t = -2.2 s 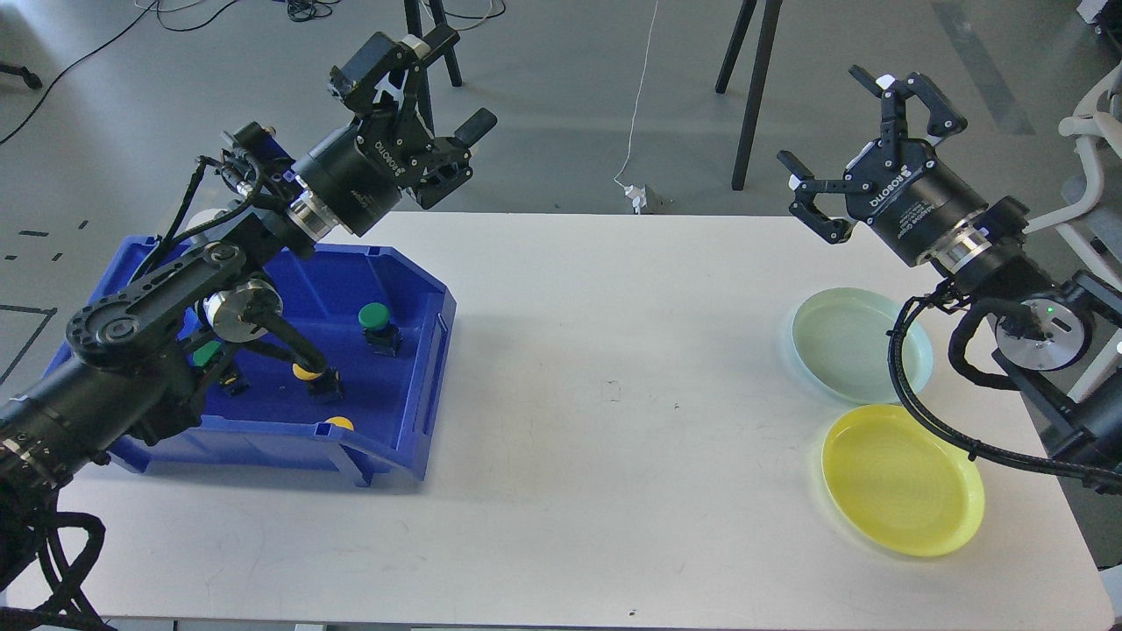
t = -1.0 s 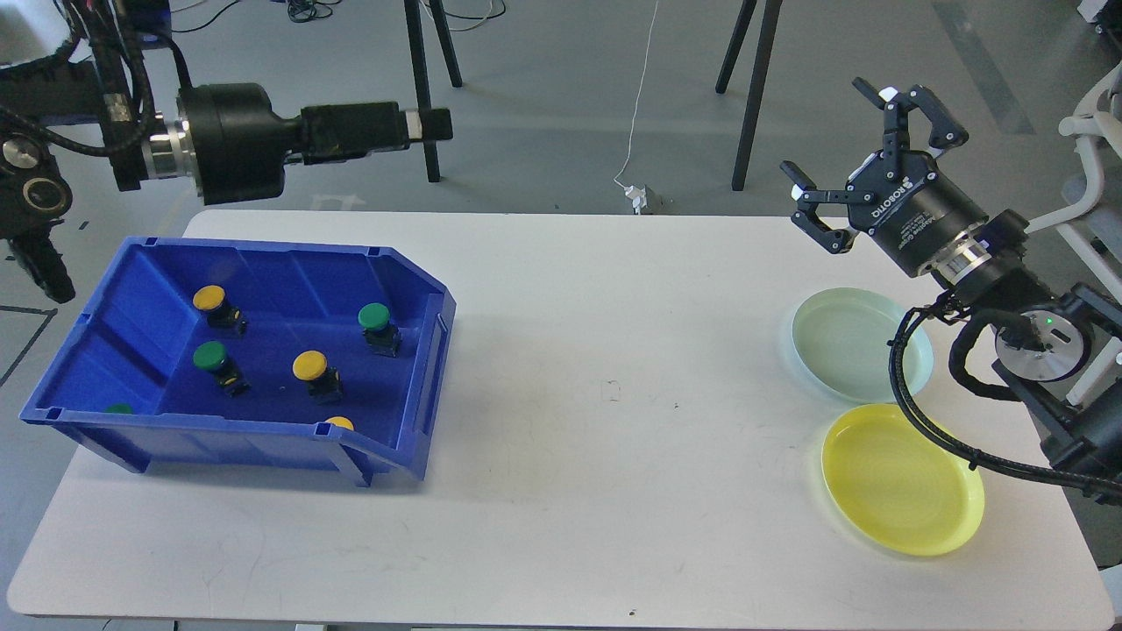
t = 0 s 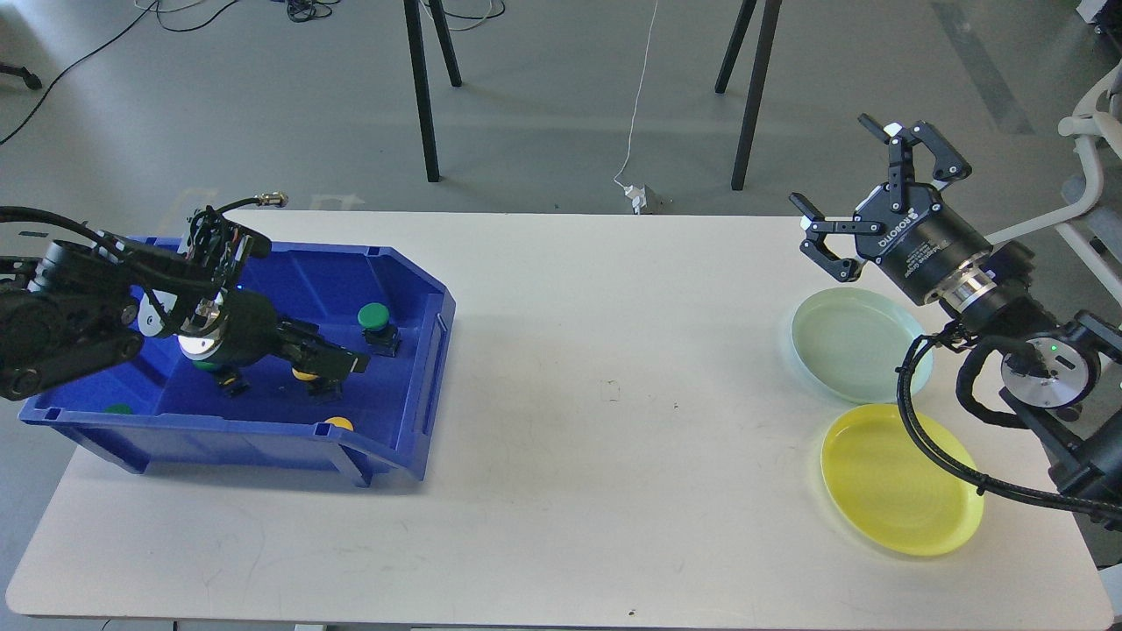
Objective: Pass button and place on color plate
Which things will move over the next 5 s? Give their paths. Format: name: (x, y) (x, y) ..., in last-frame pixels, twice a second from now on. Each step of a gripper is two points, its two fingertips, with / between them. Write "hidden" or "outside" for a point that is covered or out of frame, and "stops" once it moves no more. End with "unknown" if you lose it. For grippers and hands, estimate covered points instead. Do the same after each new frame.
yellow push button: (317, 373) (317, 373) (318, 373) (320, 370) (316, 360) (415, 257) (590, 227) (663, 249) (664, 240) stops
robot's left gripper: (353, 362)/(303, 336) (336, 370)/(286, 345) (335, 379)/(295, 357) (325, 380)/(304, 368) (312, 366)/(311, 366) (328, 227)/(328, 226) (614, 220)/(613, 220) (639, 238)/(639, 239) stops
robot's right gripper: (861, 119)/(796, 191) (858, 132)/(794, 202) (859, 140)/(796, 209) (861, 148)/(798, 216) (872, 153)/(807, 220) (922, 127)/(844, 191) (868, 191)/(806, 269) (770, 243)/(719, 322) (721, 226)/(663, 301) (714, 208)/(655, 281) (692, 204)/(654, 252)

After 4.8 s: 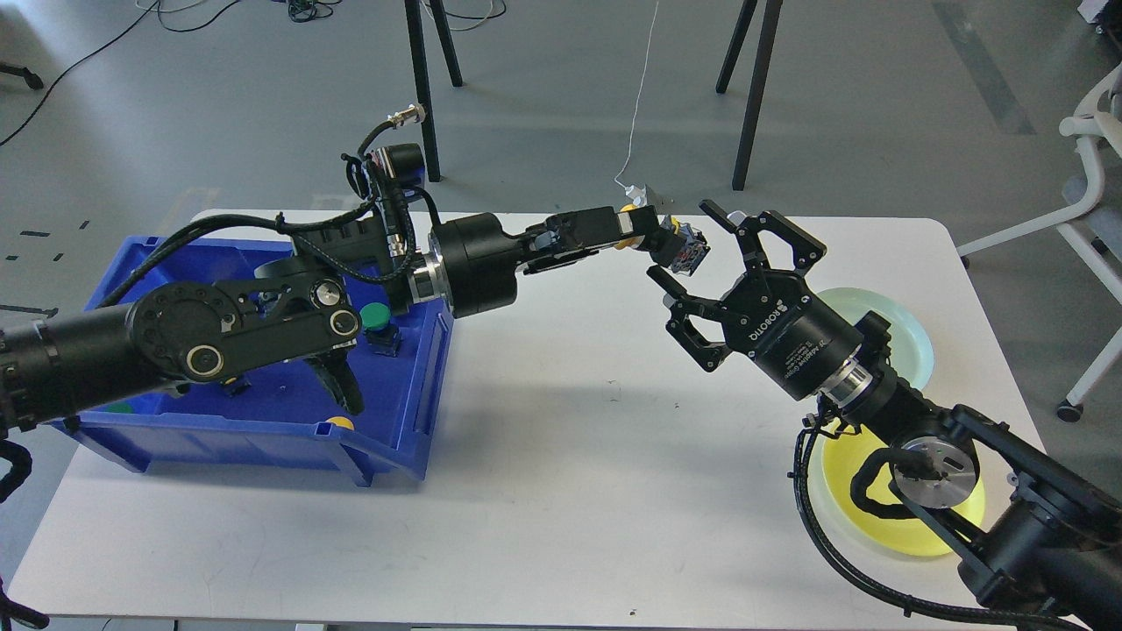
yellow push button: (663, 240) (663, 237) (661, 235) (687, 247) (896, 337) (925, 455) (914, 467) stops
robot's left gripper: (636, 232)/(636, 232) (636, 232)/(636, 232) (636, 230)/(631, 233) (627, 184)/(603, 212) (613, 164)/(589, 205) (612, 157)/(589, 199) (439, 175)/(406, 192) (294, 320)/(243, 300) (244, 358)/(190, 338) (231, 363)/(178, 345) (226, 363)/(200, 354)
robot's right gripper: (695, 210)/(656, 259) (687, 206)/(658, 242) (670, 225)/(667, 229) (688, 239)/(687, 241) (909, 343)/(907, 344) (954, 454)/(912, 470) (968, 413)/(887, 442) (1008, 153)/(904, 201) (1002, 159)/(901, 210) (997, 179)/(897, 228) (996, 188)/(897, 237)

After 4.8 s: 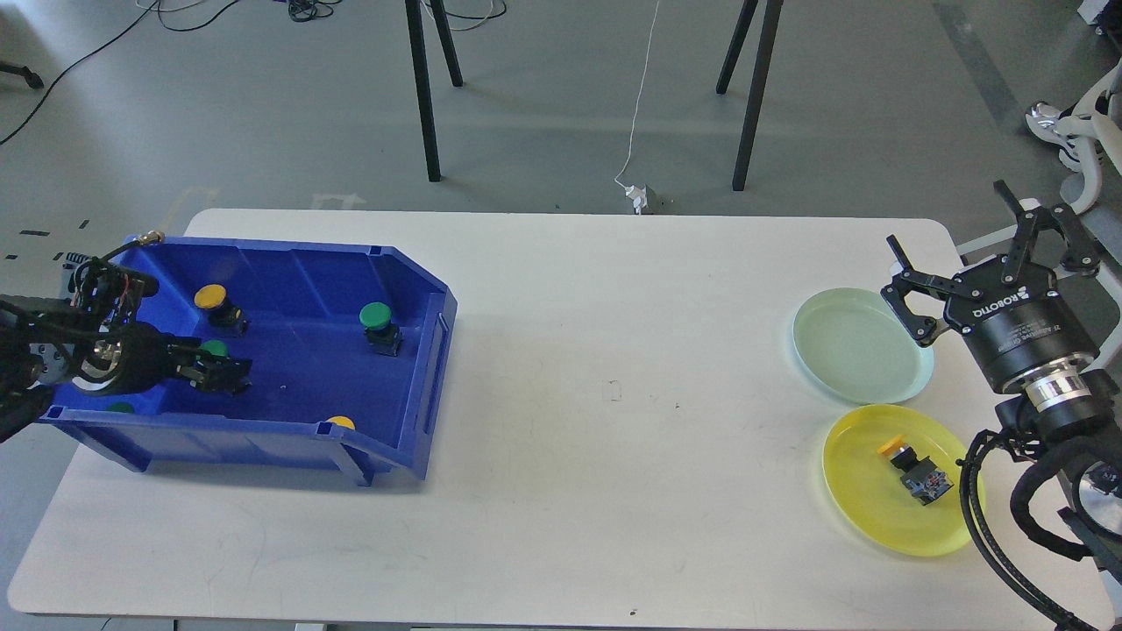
green push button: (219, 366) (226, 368) (296, 271) (544, 205) (608, 194) (607, 195) (607, 196) (605, 196) (673, 172) (830, 242) (884, 326)
robot's left gripper: (232, 367)/(187, 351) (209, 367)/(207, 366) (251, 280)/(249, 280) (560, 193)/(558, 193) (584, 200)/(582, 200) (585, 201)/(583, 202) (584, 203)/(582, 204) (583, 202)/(580, 203) (591, 199)/(565, 210) stops
robot's right gripper: (996, 184)/(896, 233) (996, 193)/(897, 241) (994, 194)/(896, 244) (883, 231)/(825, 305) (754, 183)/(705, 265) (689, 156)/(645, 241) (627, 170)/(609, 214) (617, 190)/(617, 191) (648, 172)/(648, 173) (887, 273)/(887, 273) (933, 315)/(868, 353)

